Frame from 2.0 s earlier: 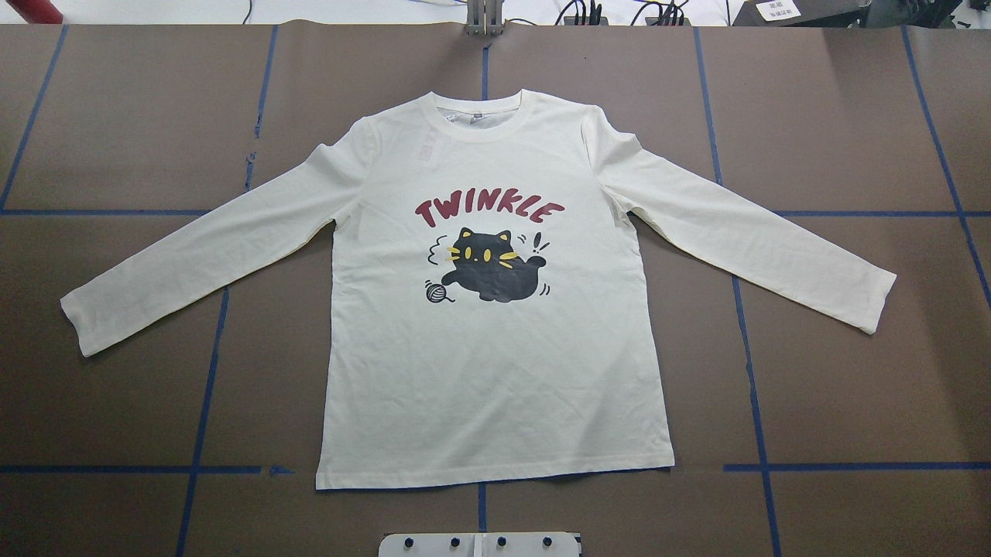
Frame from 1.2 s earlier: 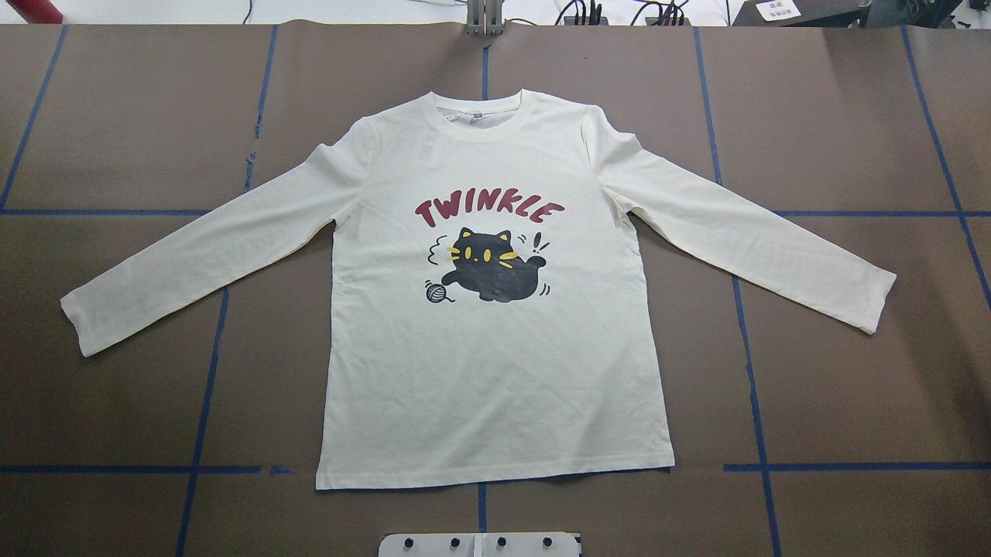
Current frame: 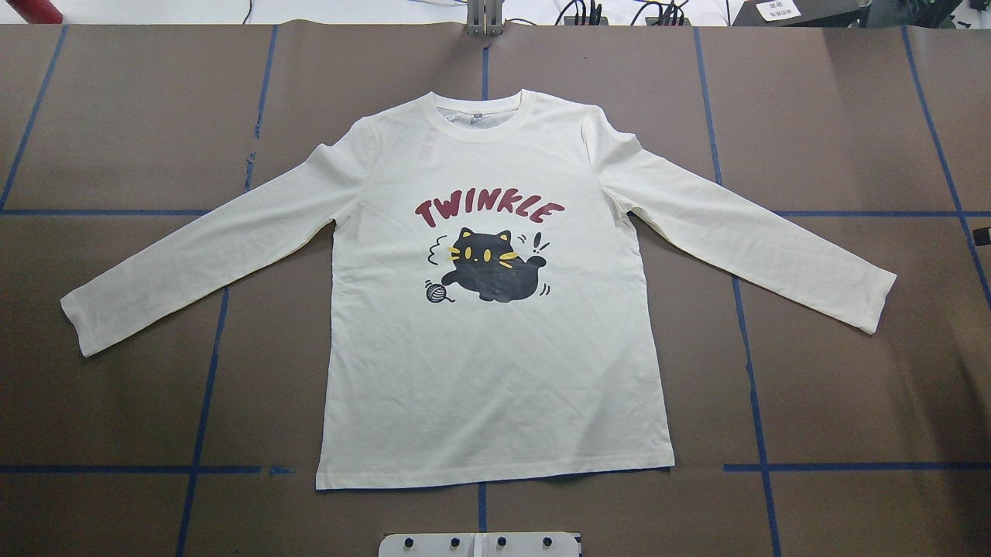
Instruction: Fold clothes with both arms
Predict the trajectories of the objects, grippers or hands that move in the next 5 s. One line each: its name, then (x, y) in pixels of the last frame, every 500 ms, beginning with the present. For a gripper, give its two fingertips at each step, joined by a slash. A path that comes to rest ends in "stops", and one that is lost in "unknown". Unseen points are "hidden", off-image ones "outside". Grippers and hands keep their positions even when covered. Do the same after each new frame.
white long-sleeved cat shirt: (485, 285) (485, 285) (485, 285) (485, 285) (485, 285) (485, 285) (485, 284) (481, 282) (468, 279) (457, 280) (454, 285)
robot's right gripper: (975, 238)/outside (889, 265)/(923, 265) (866, 268)/(895, 268) (867, 273)/(896, 273) (868, 273)/(894, 274) (874, 266)/(874, 266) (862, 244)/(862, 244) (804, 178)/(804, 178) (678, 72)/(678, 72) (506, 51)/(507, 51) (402, 121)/(402, 121)

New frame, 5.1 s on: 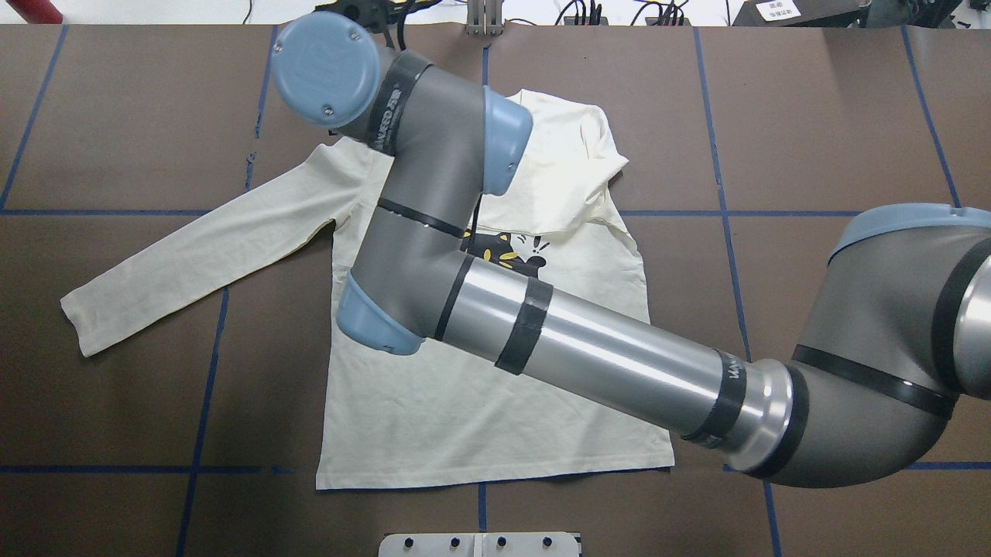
robot's left gripper: outside outside outside outside outside/(29, 111) outside/(43, 222) (43, 276)/(79, 316) (62, 313)/(93, 355) (66, 318)/(96, 361) (66, 322)/(96, 364) (75, 328)/(96, 358)
robot's right gripper: (392, 128)/(393, 128) (354, 148)/(355, 148) (302, 134)/(342, 139) (335, 74)/(404, 80) (516, 33)/(582, 27) (686, 45)/(748, 35) (747, 69)/(809, 59) (761, 81)/(823, 70) (764, 84)/(827, 73) stops

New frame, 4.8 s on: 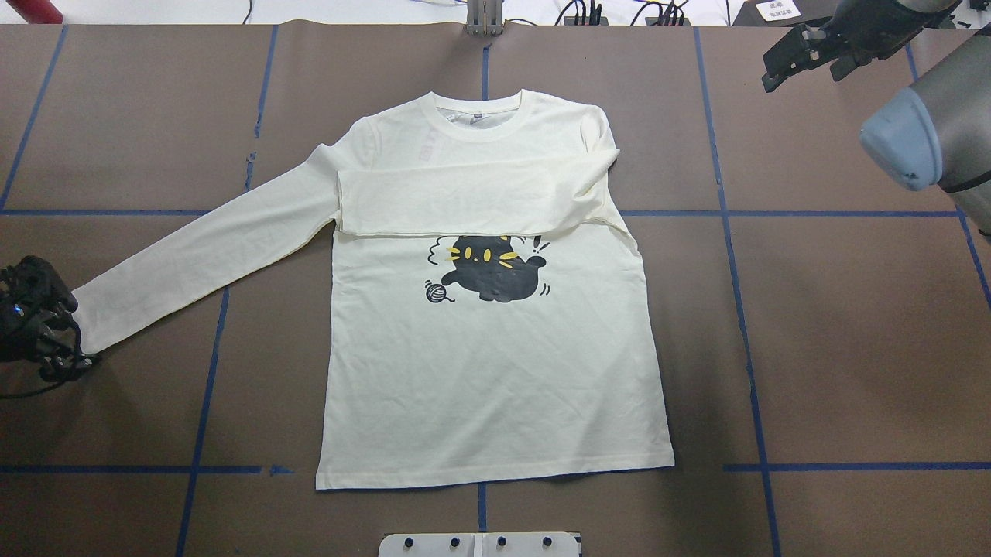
white long-sleeved cat shirt: (454, 286) (456, 286) (461, 285) (468, 284) (479, 285) (486, 288) (490, 292) stops
robot's left gripper: (70, 325)/(96, 361) (89, 338)/(92, 342) (83, 285)/(84, 286) (112, 164)/(113, 166) (236, 69)/(237, 70) (420, 43)/(422, 44) (527, 107)/(529, 108) (554, 135)/(571, 136) (559, 163)/(622, 160) (496, 150)/(557, 153) (349, 104)/(405, 123)
robot's right gripper: (767, 87)/(830, 76) (767, 87)/(829, 76) (771, 90)/(834, 79) (828, 97)/(889, 79) (887, 104)/(947, 84) (893, 103)/(954, 83) (894, 100)/(956, 80) (894, 100)/(956, 80) (892, 100)/(953, 81) (817, 100)/(875, 88) (672, 102)/(734, 99)

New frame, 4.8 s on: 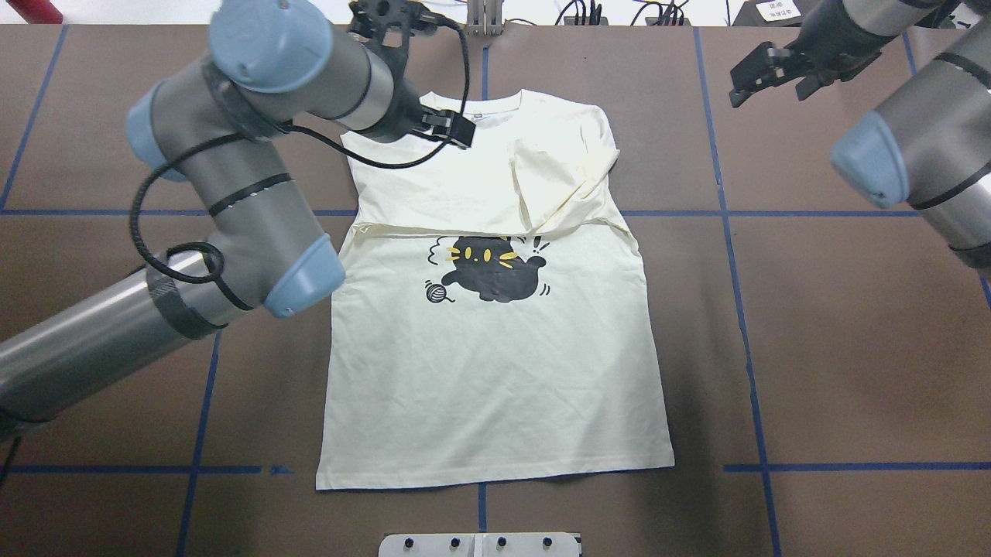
robot's left gripper: (407, 128)/(466, 141) (269, 76)/(321, 104) (160, 50)/(206, 89) (137, 49)/(183, 88) (134, 53)/(180, 92) stops
robot's right gripper: (734, 102)/(794, 95) (603, 101)/(661, 102) (519, 107)/(568, 114) (492, 120)/(538, 127) (496, 145)/(541, 148) (506, 150)/(540, 146) (511, 142)/(524, 139) (512, 140)/(520, 138) (501, 148)/(547, 139) (511, 149)/(543, 142) (521, 137)/(521, 137)

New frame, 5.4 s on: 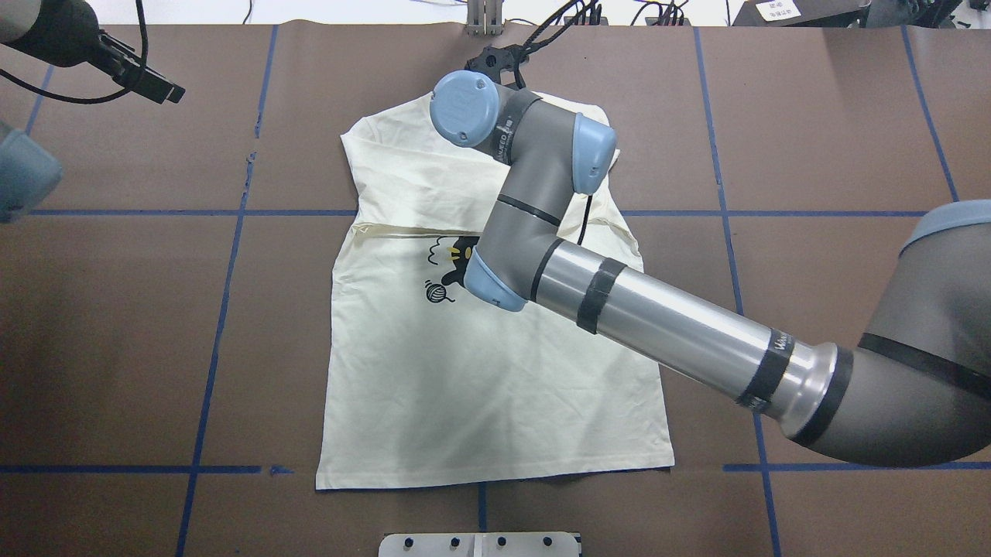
robot's left gripper: (133, 57)/(179, 95) (133, 58)/(180, 95) (135, 56)/(182, 94) (136, 56)/(183, 93) (142, 97)/(196, 120) (204, 212)/(262, 219) (302, 349)/(349, 337) (327, 440)/(361, 428) (311, 467)/(345, 456) (308, 475)/(340, 465) (310, 478)/(340, 470)
robot's right gripper: (540, 141)/(540, 140) (586, 160)/(586, 160) (609, 183)/(613, 182) (604, 191)/(630, 184) (585, 198)/(644, 189) (625, 252)/(684, 255) (660, 326)/(713, 346) (643, 365)/(695, 388) stops

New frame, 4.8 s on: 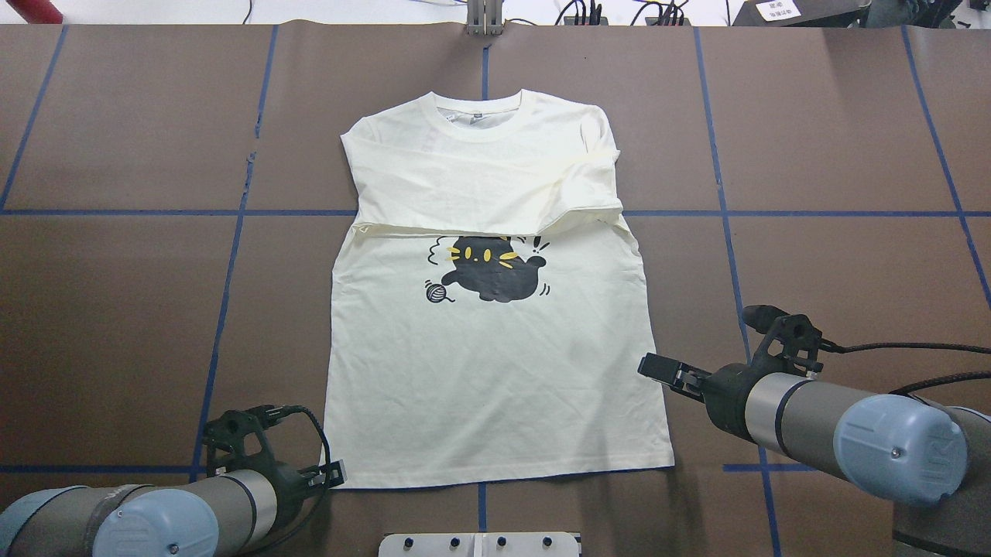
robot's left gripper: (309, 477)/(339, 468) (314, 479)/(339, 472) (327, 476)/(330, 475) (331, 476)/(331, 475) (336, 470)/(337, 470) (342, 460)/(343, 459) stops
robot's right gripper: (642, 365)/(694, 388) (643, 365)/(694, 387) (642, 364)/(694, 387) (646, 366)/(697, 390) (655, 383)/(700, 409) (655, 410)/(695, 434) (654, 438)/(690, 459) (650, 447)/(679, 463) (649, 447)/(674, 462) (660, 453)/(661, 454) (665, 445)/(666, 446)

